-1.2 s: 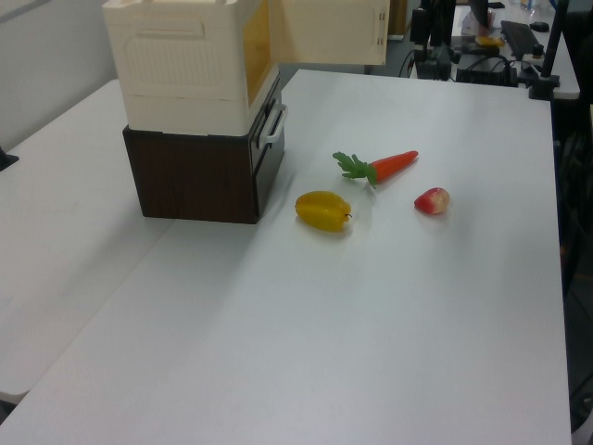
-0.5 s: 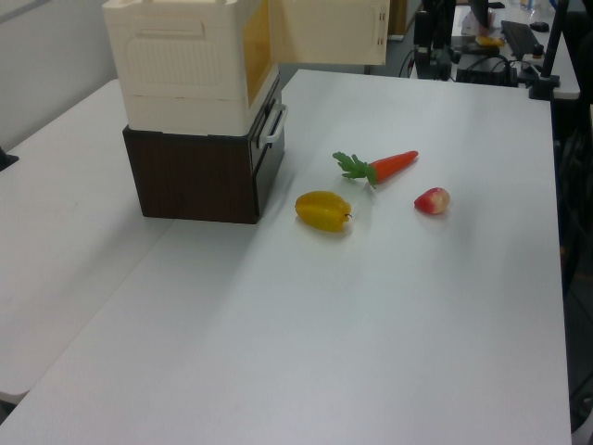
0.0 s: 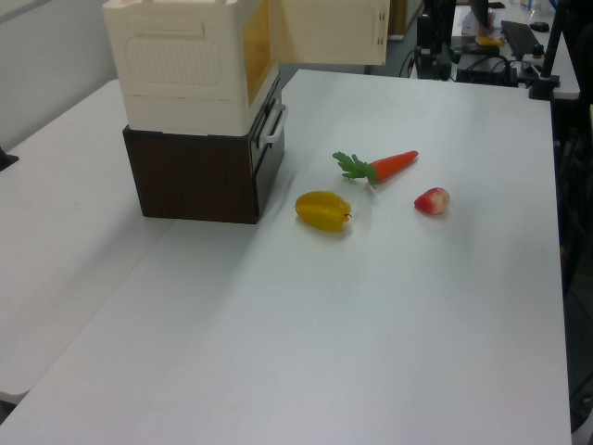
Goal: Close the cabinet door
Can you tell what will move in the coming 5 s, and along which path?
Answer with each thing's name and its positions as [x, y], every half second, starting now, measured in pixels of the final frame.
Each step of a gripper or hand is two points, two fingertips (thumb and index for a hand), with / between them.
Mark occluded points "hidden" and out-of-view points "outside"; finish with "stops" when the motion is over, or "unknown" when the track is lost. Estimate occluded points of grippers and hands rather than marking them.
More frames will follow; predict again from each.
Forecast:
cream cabinet door: [329, 26] [329, 26] [329, 26] [329, 26] [328, 29] [319, 37] [308, 42] [286, 47] [268, 50] [261, 51] [261, 51]
human hand: outside outside outside outside [589, 32]/[586, 19] [589, 33]/[584, 25] [588, 35]/[584, 28] [587, 34]/[582, 28] [585, 32]/[580, 26] [586, 33]/[580, 26] [590, 40]/[586, 33]
gripper: [435, 55]/[427, 66] [434, 59]/[434, 59] [434, 39]/[434, 39] [400, 22]/[400, 23] [379, 18]/[379, 18] [356, 38]/[356, 39] [332, 55]/[332, 55] [302, 57]/[302, 57] [266, 59]/[266, 59] [255, 54]/[254, 55] [261, 63]/[261, 63]

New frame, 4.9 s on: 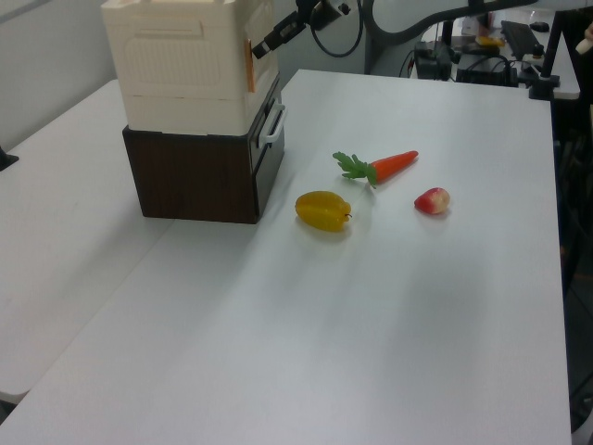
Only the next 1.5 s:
gripper: [255, 55]/[254, 55] [315, 71]/[315, 71] [398, 75]/[387, 82] [421, 73]/[403, 89]

